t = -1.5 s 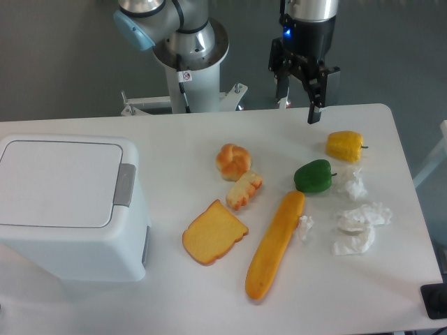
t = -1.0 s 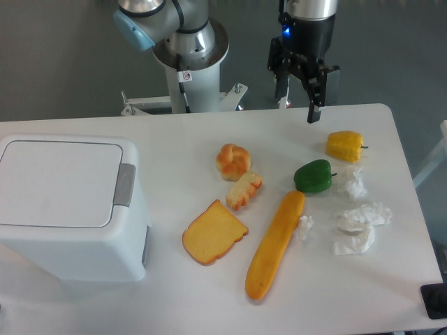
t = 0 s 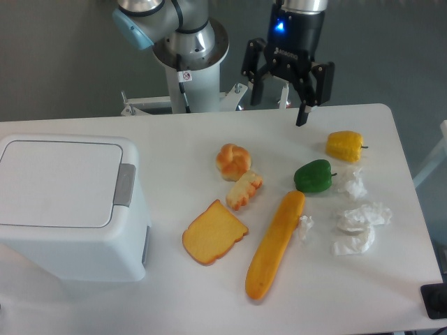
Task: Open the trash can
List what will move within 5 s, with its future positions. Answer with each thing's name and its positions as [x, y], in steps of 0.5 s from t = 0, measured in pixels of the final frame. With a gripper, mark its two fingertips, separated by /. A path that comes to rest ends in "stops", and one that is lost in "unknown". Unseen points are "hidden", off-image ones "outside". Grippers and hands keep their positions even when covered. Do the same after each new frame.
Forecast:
gripper: [299, 124]/[257, 105] [264, 137]/[216, 119] [247, 143]/[197, 126] [238, 153]/[184, 139] [219, 163]/[163, 150] [214, 169]/[159, 155] [209, 178]/[153, 166] [202, 187]/[147, 175] [193, 192]/[139, 179] [189, 195]/[135, 182] [187, 197]/[133, 183]

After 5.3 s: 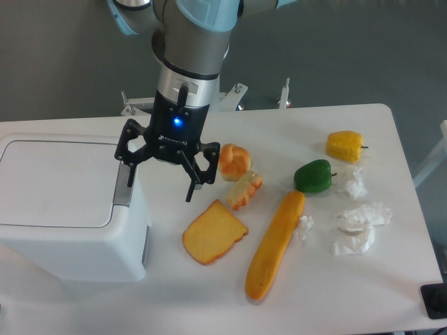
gripper: [186, 198]/[133, 185] [185, 202]/[133, 188] [180, 204]/[128, 189] [178, 205]/[126, 191] [177, 207]/[126, 192] stops

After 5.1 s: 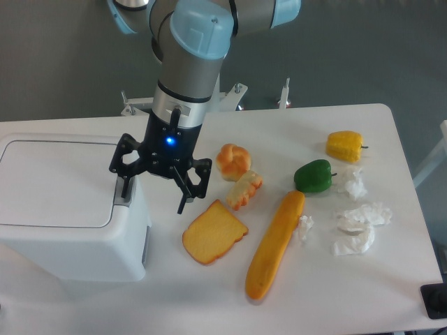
white trash can lid: [59, 184] [59, 184] [59, 184] [59, 182] [20, 166] [8, 164] stops
gripper: [178, 210]/[127, 195] [178, 210]/[127, 195] [178, 210]/[127, 195] [178, 210]/[127, 196] [178, 211]/[128, 197] [178, 208]/[126, 193] [176, 207]/[125, 186] [200, 209]/[152, 190] [219, 212]/[174, 194] [235, 207]/[193, 192] [250, 210]/[209, 192]

